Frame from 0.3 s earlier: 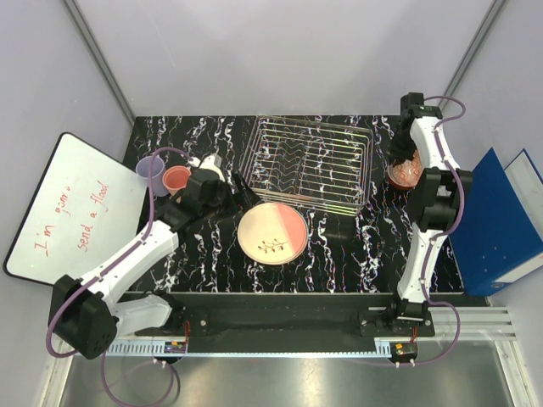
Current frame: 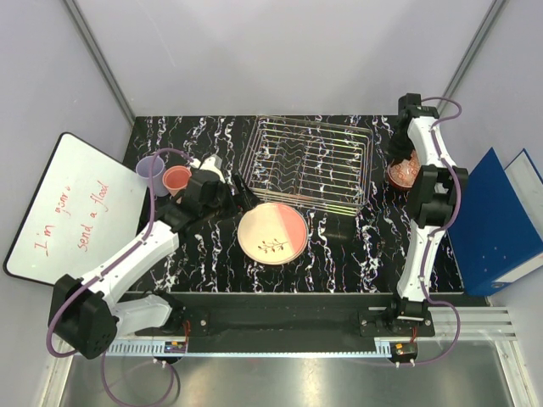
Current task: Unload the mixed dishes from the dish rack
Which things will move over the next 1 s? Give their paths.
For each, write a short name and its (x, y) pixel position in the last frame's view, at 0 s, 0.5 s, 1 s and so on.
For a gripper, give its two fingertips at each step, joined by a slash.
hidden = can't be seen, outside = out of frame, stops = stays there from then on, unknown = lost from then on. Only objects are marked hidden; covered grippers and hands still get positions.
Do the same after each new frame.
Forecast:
robot's right gripper: (392, 165)/(392, 165) (385, 159)/(397, 164) (387, 121)/(403, 130)

